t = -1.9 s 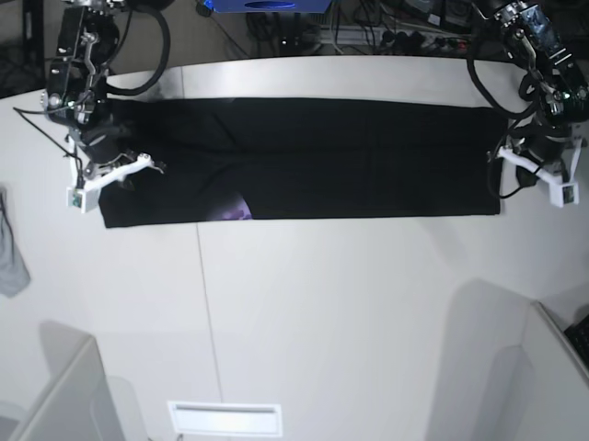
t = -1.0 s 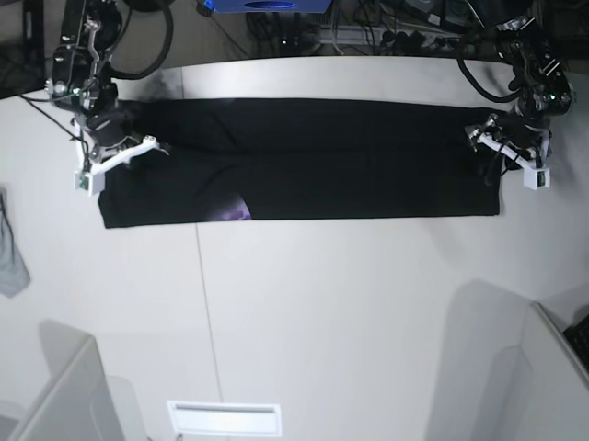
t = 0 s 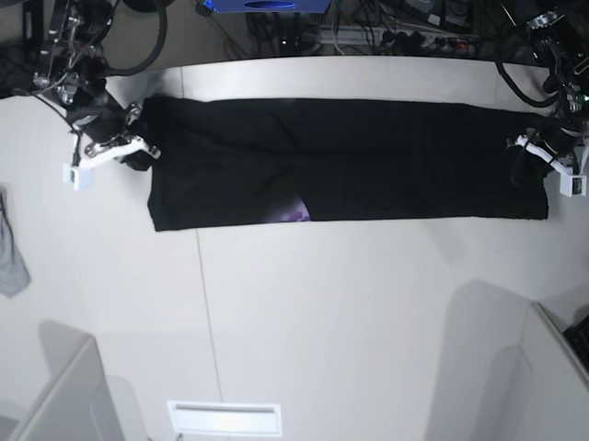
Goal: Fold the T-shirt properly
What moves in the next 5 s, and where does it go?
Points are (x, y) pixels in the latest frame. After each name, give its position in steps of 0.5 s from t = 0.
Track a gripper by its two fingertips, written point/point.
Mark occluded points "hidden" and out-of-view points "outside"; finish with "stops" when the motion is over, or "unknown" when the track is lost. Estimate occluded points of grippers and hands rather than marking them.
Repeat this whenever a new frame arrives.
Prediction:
black T-shirt: (341, 161) (329, 161) (311, 161) (296, 161) (290, 161) (288, 161) (286, 160) (277, 157) stops
robot's left gripper: (532, 179)/(529, 179) (495, 180)/(492, 179) (420, 176)/(417, 176) (355, 187)/(351, 187) (332, 177)/(328, 176) (326, 175)/(322, 175) (321, 175)/(285, 172) (344, 181)/(308, 173) (484, 162)/(484, 162) (488, 155)/(488, 155) (464, 161)/(464, 161)
robot's right gripper: (143, 173)/(143, 173) (144, 173)/(144, 173) (145, 173)/(145, 173) (144, 173)/(144, 173) (144, 173)/(144, 173) (144, 175)/(144, 175) (144, 175)/(144, 175) (121, 196)/(121, 196) (136, 198)/(110, 177) (136, 185)/(110, 167) (175, 174)/(146, 164)

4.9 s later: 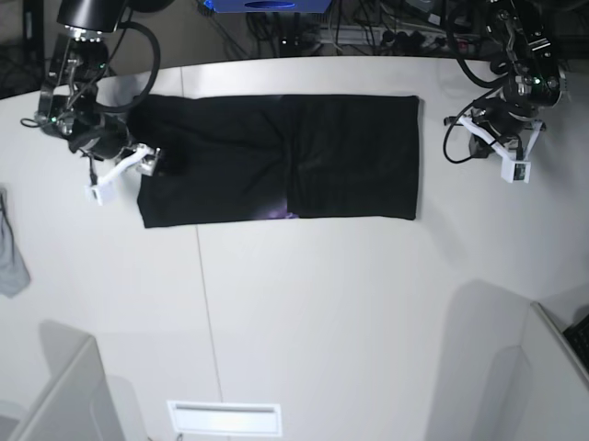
black T-shirt: (277, 157) (277, 157) (259, 158) (257, 160) (274, 161) (303, 159) (322, 159) (329, 160) stops
robot's left gripper: (475, 156)/(474, 156) (430, 159)/(430, 159) (386, 173)/(386, 173) (368, 174)/(368, 174) (382, 169)/(382, 169) (397, 171)/(397, 170) (397, 169)/(397, 169) (397, 168)/(397, 168) (399, 166)/(399, 166) (468, 159)/(468, 159) (529, 145)/(529, 145)
robot's right gripper: (172, 176)/(143, 165) (182, 173)/(160, 166) (154, 178)/(152, 177) (150, 187)/(148, 187) (224, 186)/(221, 186) (278, 187)/(275, 188) (337, 186)/(334, 186) (346, 182)/(343, 183) (353, 181)/(351, 182) (363, 173)/(341, 175) (403, 154)/(378, 164)

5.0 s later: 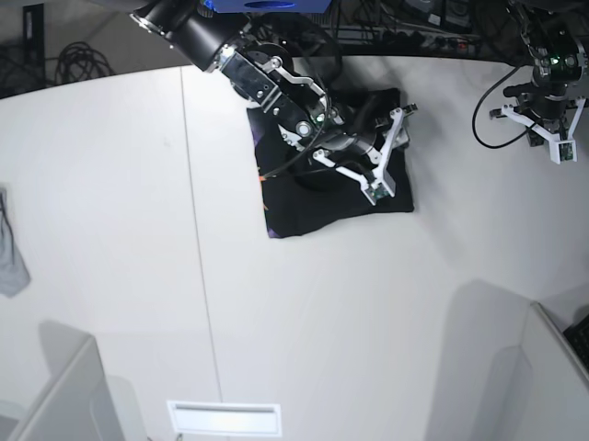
black T-shirt: (330, 159) (331, 160) (331, 161) (331, 161) (331, 161) (322, 160) (306, 155) (291, 150) (279, 151) stops
robot's left gripper: (529, 145)/(529, 145) (529, 136)/(528, 136) (487, 140)/(487, 140) (454, 164)/(421, 163) (404, 159)/(371, 165) (368, 158)/(362, 158) (353, 170)/(347, 165) (318, 182)/(317, 174) (289, 183)/(289, 176) (278, 181)/(279, 174) (278, 183)/(279, 176)
robot's right gripper: (403, 154)/(378, 164) (464, 107)/(443, 130) (318, 194)/(318, 194) (253, 176)/(252, 176) (239, 166)/(239, 166) (177, 168)/(177, 168) (129, 142)/(128, 142) (109, 133)/(109, 133) (116, 130)/(116, 129) (116, 130)/(115, 129) (116, 135)/(116, 134)

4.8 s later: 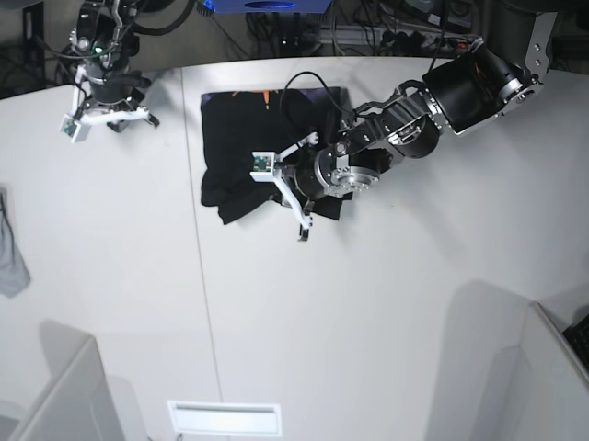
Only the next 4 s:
robot's left gripper: (278, 182)/(279, 175) (277, 206)/(281, 178) (284, 273)/(281, 215) (364, 266)/(363, 264) (434, 143)/(434, 143) (412, 5)/(412, 5) outside outside outside
robot's right gripper: (115, 134)/(115, 134) (116, 138)/(116, 138) (117, 138)/(116, 138) (91, 125)/(91, 125) (44, 46)/(43, 46) outside outside outside outside

